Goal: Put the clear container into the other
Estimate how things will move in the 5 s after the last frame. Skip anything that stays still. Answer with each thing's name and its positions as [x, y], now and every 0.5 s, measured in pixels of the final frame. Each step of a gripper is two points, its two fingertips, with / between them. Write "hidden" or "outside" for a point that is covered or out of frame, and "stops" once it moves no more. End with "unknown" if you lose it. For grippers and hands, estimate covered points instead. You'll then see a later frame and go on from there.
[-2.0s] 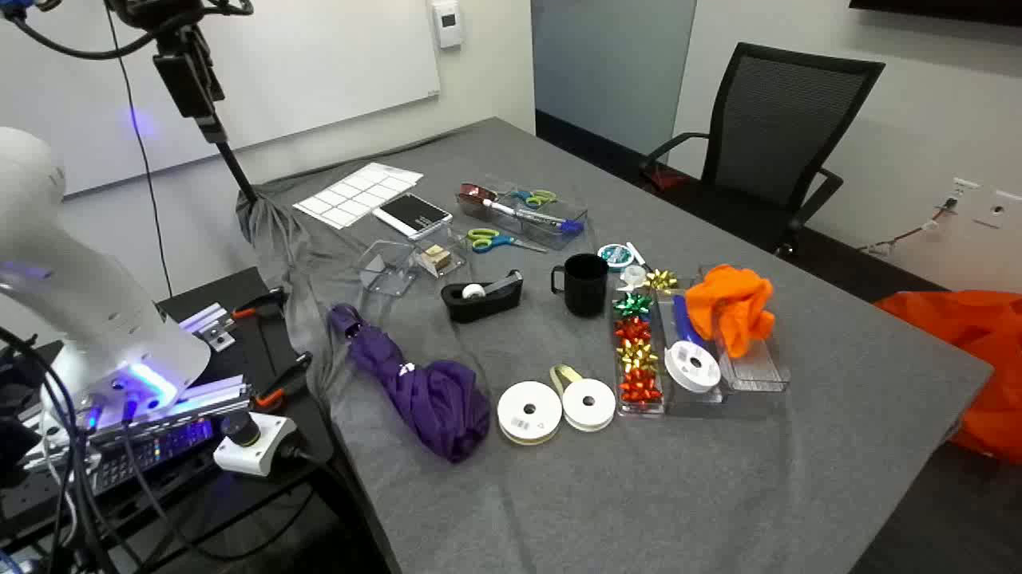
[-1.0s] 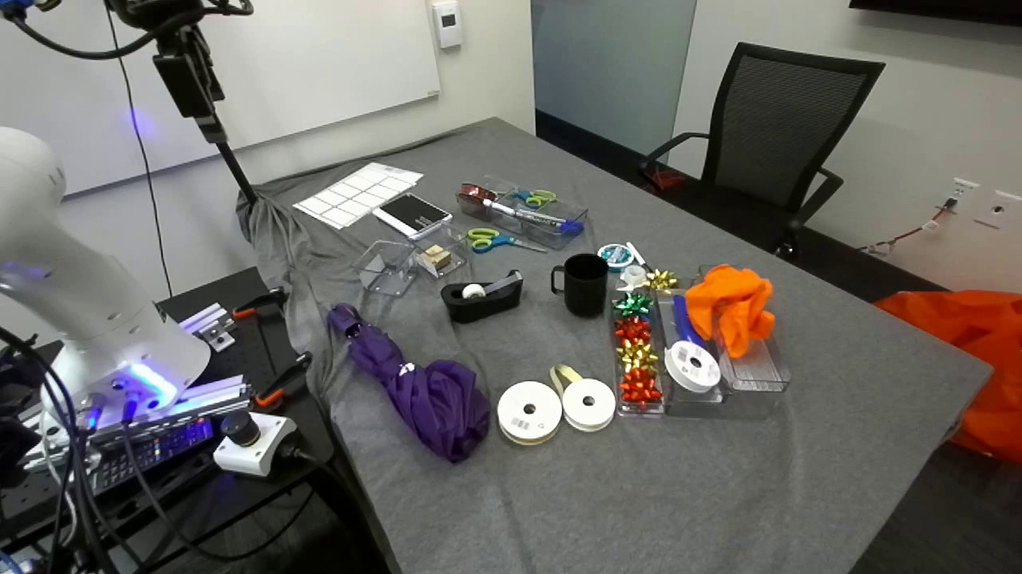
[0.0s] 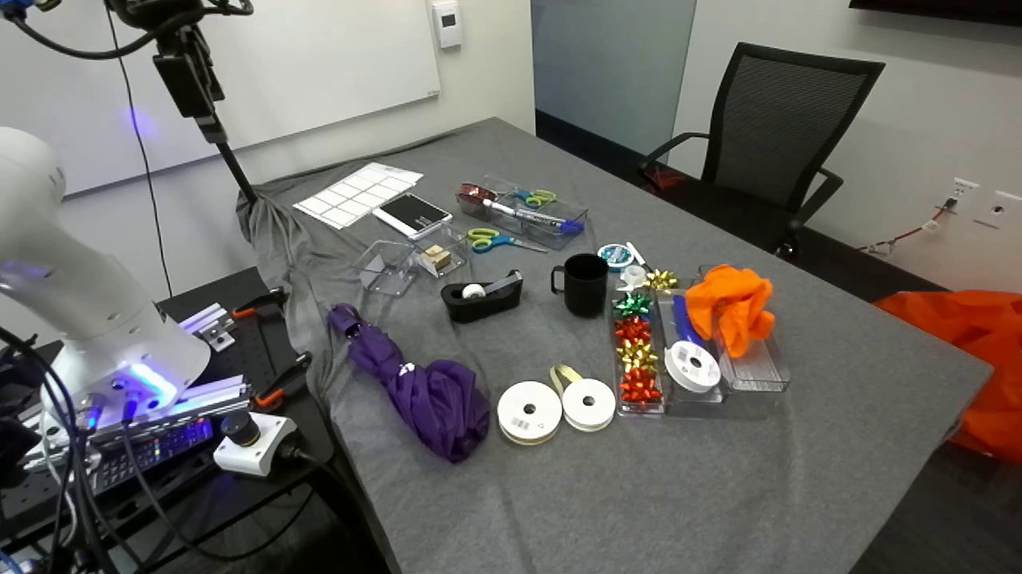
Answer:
black robot gripper: [217, 140]/[219, 97] [261, 133]/[265, 87] [313, 153]/[325, 108] [358, 197]/[383, 158] [367, 210]/[395, 174] [376, 223]/[408, 190] [393, 241]/[425, 211] [411, 252]/[440, 227] [418, 258]/[445, 234] [421, 263]/[445, 240] [429, 269]/[441, 258]

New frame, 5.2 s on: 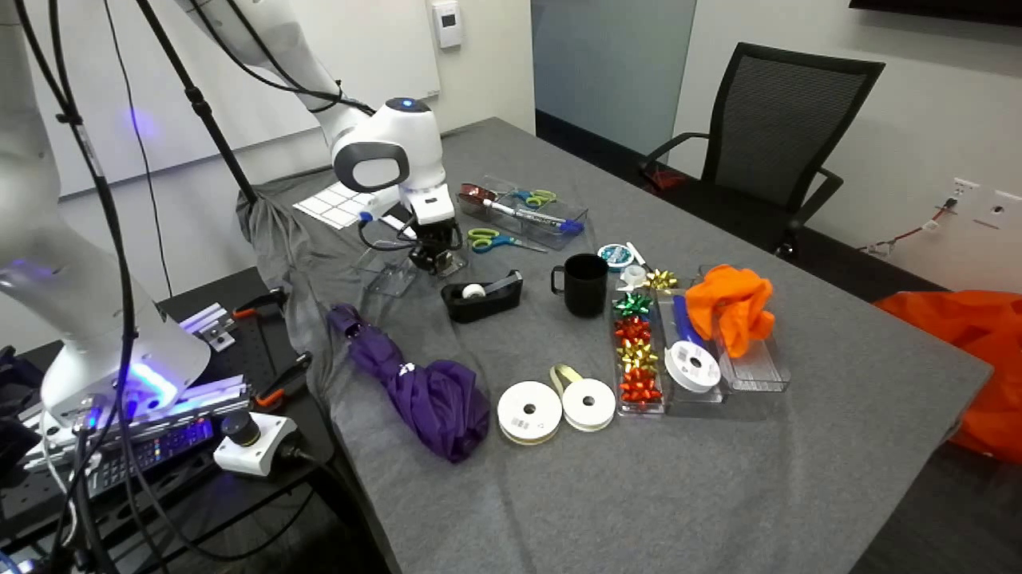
small clear container with gold contents: [439, 257] [436, 252] [422, 241] [408, 230] [395, 230] [384, 239] [374, 248] [377, 252] [384, 254] [387, 261] [388, 268]
black robot gripper: [433, 271]/[439, 265] [434, 267]/[438, 263] [422, 256]/[425, 253] [409, 246]/[412, 243] [396, 245]/[399, 242] [384, 254]/[387, 250] [372, 262]/[375, 259] [377, 267]/[381, 263] [386, 268]/[389, 265] stops

